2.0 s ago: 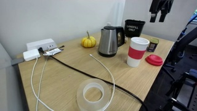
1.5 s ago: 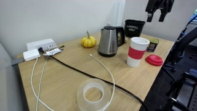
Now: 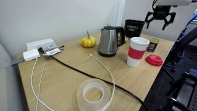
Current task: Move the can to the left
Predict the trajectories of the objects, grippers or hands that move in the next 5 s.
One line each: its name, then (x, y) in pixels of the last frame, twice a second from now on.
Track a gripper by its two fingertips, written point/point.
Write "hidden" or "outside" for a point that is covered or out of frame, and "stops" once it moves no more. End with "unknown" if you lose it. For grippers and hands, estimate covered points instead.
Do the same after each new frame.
blue Spam can with gold lid: (153, 45) (153, 45) (153, 45) (153, 45) (153, 45) (153, 44) (151, 42) (151, 34) (153, 15) hidden (129, 0)
gripper: (162, 30)/(148, 29) (167, 37)/(153, 35) (163, 41)/(150, 38) (159, 43)/(147, 40) (160, 44)/(148, 42) (157, 45)/(150, 43) (155, 43)/(148, 41) (155, 35)/(147, 33) (158, 15)/(149, 14) outside outside

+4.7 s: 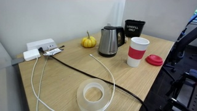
blue Spam can with gold lid: hidden (125, 0) (111, 1) (109, 2) (105, 9) (97, 21) (91, 33) (85, 43) (85, 49) (87, 54) (89, 58)
gripper: outside (128, 0)/outside outside outside (109, 6)/(101, 3) (99, 19)/(92, 19) (94, 30)/(88, 33) (87, 39)/(81, 43) (88, 48)/(82, 53) (91, 52)/(86, 57) (91, 51)/(85, 57)

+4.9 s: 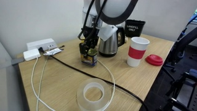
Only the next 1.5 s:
gripper: (91, 53)/(86, 58) (88, 42)/(79, 47) (84, 18)/(70, 18) (88, 12)/(74, 9)

